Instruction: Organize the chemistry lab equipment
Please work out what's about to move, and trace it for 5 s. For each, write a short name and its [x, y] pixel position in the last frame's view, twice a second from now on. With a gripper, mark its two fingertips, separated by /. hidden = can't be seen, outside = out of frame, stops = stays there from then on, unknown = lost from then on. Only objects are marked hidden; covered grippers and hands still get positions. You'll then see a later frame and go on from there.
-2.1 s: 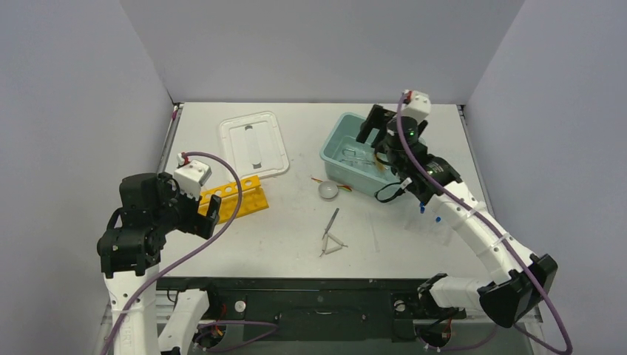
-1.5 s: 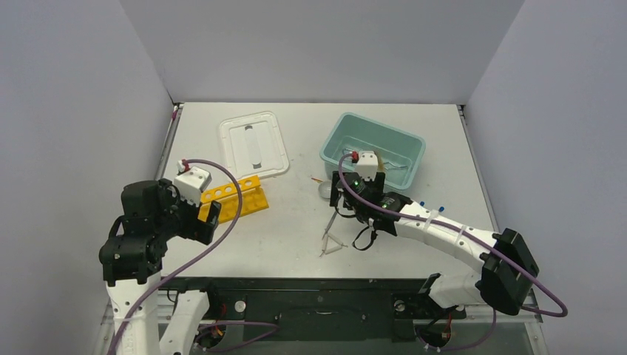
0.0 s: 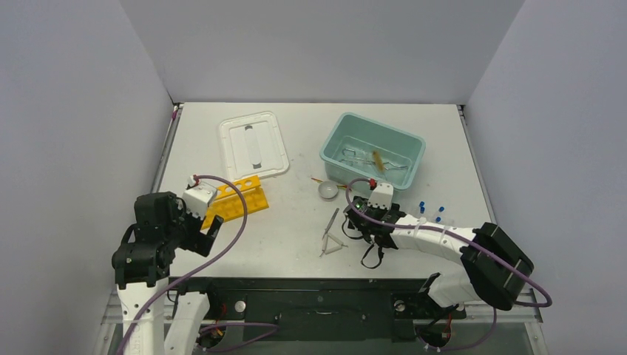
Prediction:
robot's right gripper: [358, 220]/[380, 226] [365, 224]/[374, 227] [356, 230]/[356, 230] [356, 199]/[356, 199] [374, 133]/[374, 133] [373, 147]/[382, 146] [356, 148]/[372, 147] [329, 215]/[343, 214] [322, 219]/[334, 221] [325, 222]/[335, 224] [324, 220]/[324, 220]

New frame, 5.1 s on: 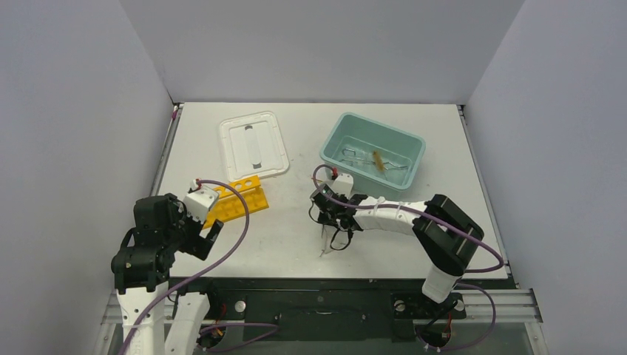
metal tweezers: [324, 223] hidden [378, 146] hidden hidden hidden [384, 166] stops
robot's right gripper: [322, 218]/[322, 218] [321, 176]/[321, 176] [379, 137]/[379, 137] [378, 159]/[381, 161] [364, 147]/[372, 153] [334, 185]/[344, 190] [328, 193]/[336, 198] [327, 188]/[334, 193] [322, 196]/[331, 200] [332, 193]/[340, 197] [329, 192]/[335, 195]

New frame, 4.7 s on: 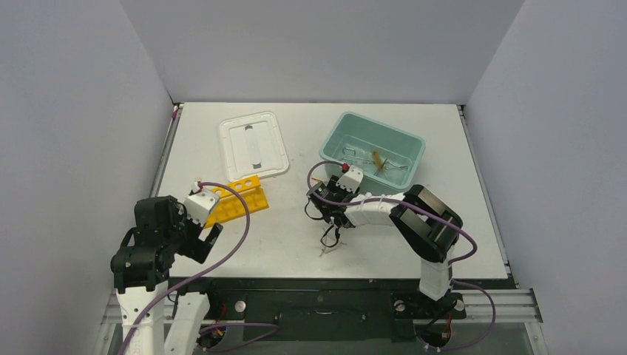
small white round dish: hidden hidden hidden [319, 179] hidden hidden hidden [371, 168] [371, 168] [371, 168] hidden
clay triangle: [331, 243] [331, 243] [331, 243] [331, 243] [331, 243] [331, 243] [331, 243] [331, 243] [329, 244] [328, 226] [331, 185]
robot's right gripper: [331, 194]/[339, 198] [330, 192]/[331, 193] [325, 199]/[325, 199] [349, 153]/[349, 153] [375, 155]/[375, 155] [369, 158]/[376, 161] [339, 146]/[360, 148] [332, 225]/[343, 223] [328, 247]/[337, 243] [327, 243]/[327, 243] [333, 197]/[333, 197]

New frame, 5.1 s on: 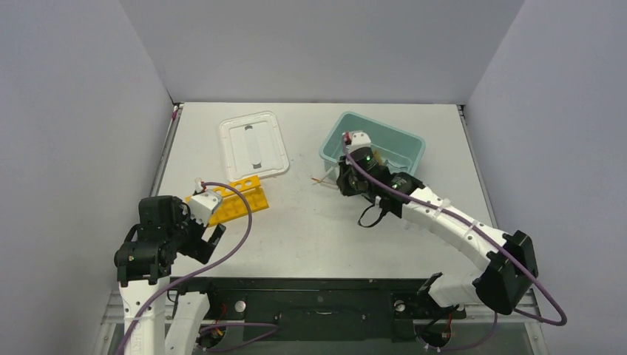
teal plastic bin: [372, 156] [372, 156] [372, 156] [372, 156] [374, 153] [378, 147] stops
small white round dish: hidden [371, 168] [371, 168] [371, 168] [373, 165] [377, 159] stops
clay triangle: [331, 178] hidden [365, 157] [365, 157] [367, 154] [372, 148] stops
colored plastic spatulas: [332, 183] [332, 183] [332, 183] hidden hidden [332, 183] [330, 186] [325, 193] [330, 186] [351, 161] [366, 142]
metal crucible tongs: [370, 160] [370, 160] [370, 160] [370, 160] [372, 157] [376, 151] stops
robot's right gripper: [338, 184]/[338, 184] [370, 148]/[371, 148] [363, 141]/[376, 144] [318, 157]/[334, 153] [318, 196]/[331, 188] [330, 185]/[344, 180] [323, 192]/[336, 187] [315, 199]/[321, 197] [320, 197]/[320, 197] [361, 122]/[361, 122] [367, 135]/[380, 138]

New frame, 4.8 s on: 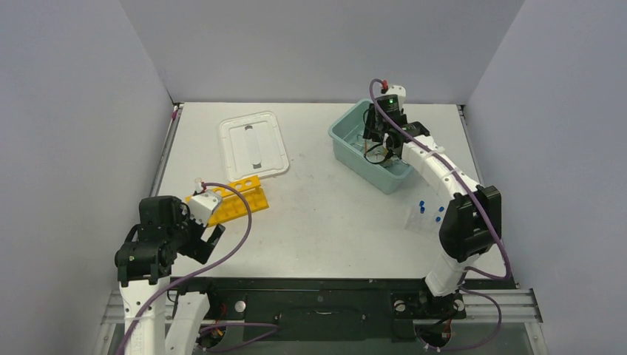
teal plastic bin: [380, 145] [380, 145] [378, 147] [358, 160] [351, 177] [348, 180] [348, 180] [344, 185] stops
metal tweezers: [393, 160] [393, 160] [391, 161] hidden hidden hidden [358, 183] [358, 190] [357, 197] [357, 197] hidden
small white round dish: [379, 158] [379, 158] [377, 159] hidden hidden [348, 193] [348, 193] [345, 198] stops
clay triangle: [374, 147] [374, 147] hidden hidden hidden [332, 190] [332, 190] [330, 193] stops
colored plastic spatulas: [365, 143] [368, 139] hidden hidden hidden [339, 204] [339, 204] [336, 207] stops
metal crucible tongs: [378, 149] [378, 149] [376, 151] [353, 163] hidden [338, 189] [338, 189] [336, 193] stops
brown test tube brush: [387, 153] [387, 153] [385, 155] hidden hidden [344, 179] [344, 179] [344, 184] [343, 188] [343, 188] hidden
robot's left gripper: [184, 228]/[212, 245] [183, 227]/[211, 244] [181, 226]/[209, 244] [179, 223]/[208, 240] [181, 201]/[211, 213] stops
robot's right gripper: [368, 131]/[379, 133] [354, 134]/[368, 136] [345, 143]/[356, 145] [328, 176]/[337, 176] [318, 203]/[327, 202] [301, 168]/[313, 168] [379, 157]/[393, 160] [386, 185]/[397, 187] [377, 155]/[395, 160] [263, 143]/[283, 142] [254, 160]/[271, 160]

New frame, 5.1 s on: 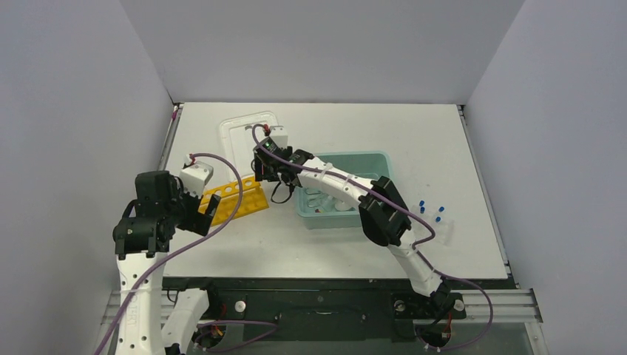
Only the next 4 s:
teal plastic bin: [344, 189] [355, 188] [361, 186] stops
white plastic lid: [254, 145] [254, 145] [254, 145] [253, 145] [250, 148] [256, 134] [270, 118] [299, 113] [306, 106]
small white round dish: [343, 202] [354, 201] hidden hidden hidden hidden [361, 199] stops
clay triangle: [328, 197] [339, 194] [345, 192] stops
metal crucible tongs: [335, 195] [346, 193] [353, 192] stops
robot's left gripper: [180, 205]/[210, 218] [178, 206]/[208, 219] [177, 206]/[208, 220] [179, 210]/[208, 224] [179, 211]/[208, 225] [186, 206]/[214, 220] [217, 177]/[242, 195] [229, 157]/[256, 167] [243, 133]/[260, 131]
robot's right gripper: [258, 173]/[275, 173] [287, 166]/[302, 168] [277, 161]/[289, 163] [282, 164]/[286, 164] [285, 164]/[285, 164] [292, 137]/[292, 137] [311, 130]/[311, 130] [357, 136]/[357, 136] [366, 143]/[366, 143]

